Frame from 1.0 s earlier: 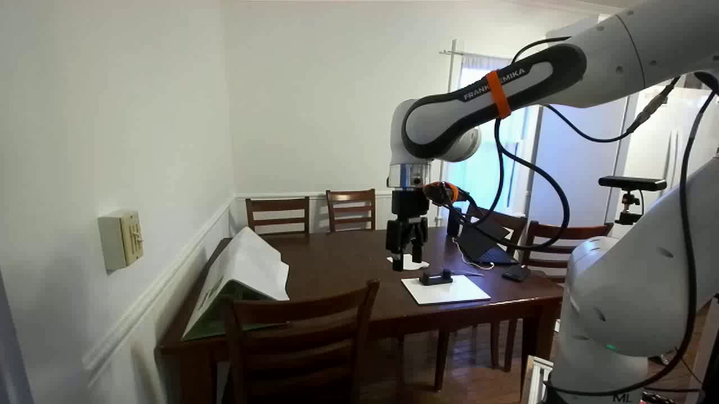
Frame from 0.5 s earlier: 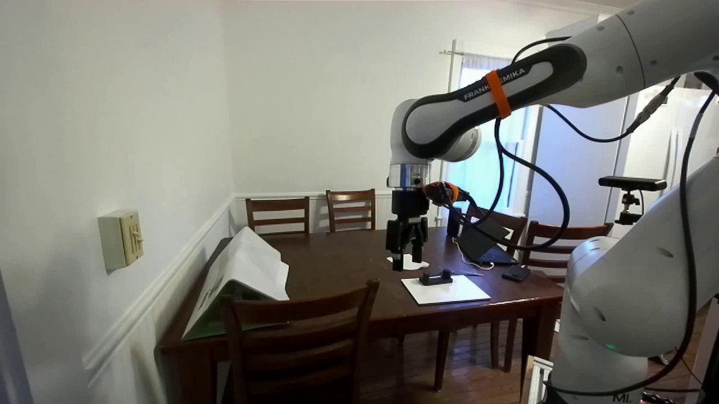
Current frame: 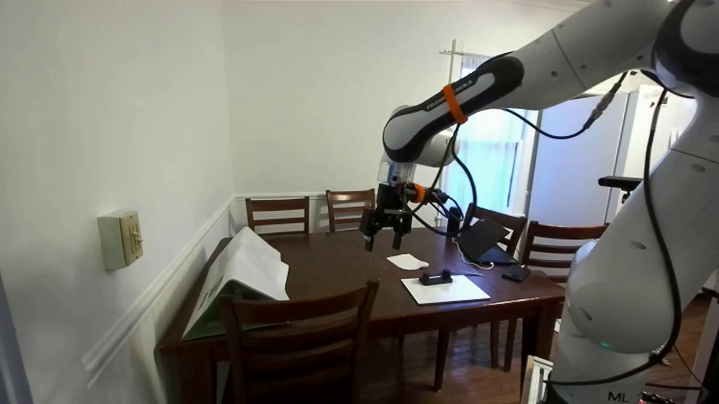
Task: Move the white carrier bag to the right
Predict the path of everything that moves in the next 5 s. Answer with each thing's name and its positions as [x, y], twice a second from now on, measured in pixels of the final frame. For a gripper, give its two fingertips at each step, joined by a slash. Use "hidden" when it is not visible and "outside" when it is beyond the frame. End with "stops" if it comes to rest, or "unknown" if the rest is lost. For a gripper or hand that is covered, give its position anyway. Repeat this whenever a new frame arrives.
white carrier bag: [238, 286] [238, 286] [238, 286] [238, 286] [238, 286] [238, 286] [238, 286] [240, 284] [244, 278] [248, 273] [284, 255]
gripper: [396, 249]/[370, 250] [341, 250]/[309, 245] [294, 257]/[261, 250] [293, 258]/[259, 251] [272, 267]/[240, 261] [251, 277]/[219, 276] [247, 270]/[217, 271] [243, 278]/[219, 280] [238, 277]/[229, 277] [249, 261]/[247, 261] [298, 237]/[295, 236]

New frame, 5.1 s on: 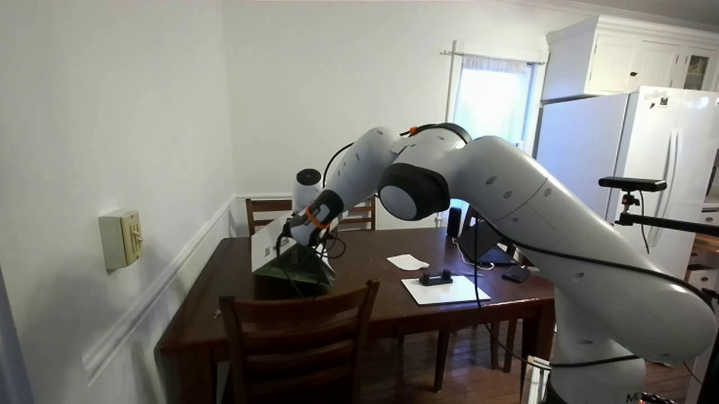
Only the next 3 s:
white carrier bag: [290, 252] [335, 247] [372, 251] [376, 256] [380, 261] stops
gripper: [305, 234]/[303, 234] [355, 229]/[353, 229] [391, 236]/[389, 236] [400, 242]/[397, 243] [391, 238]/[375, 238] [393, 223]/[370, 224] [407, 204]/[383, 205]

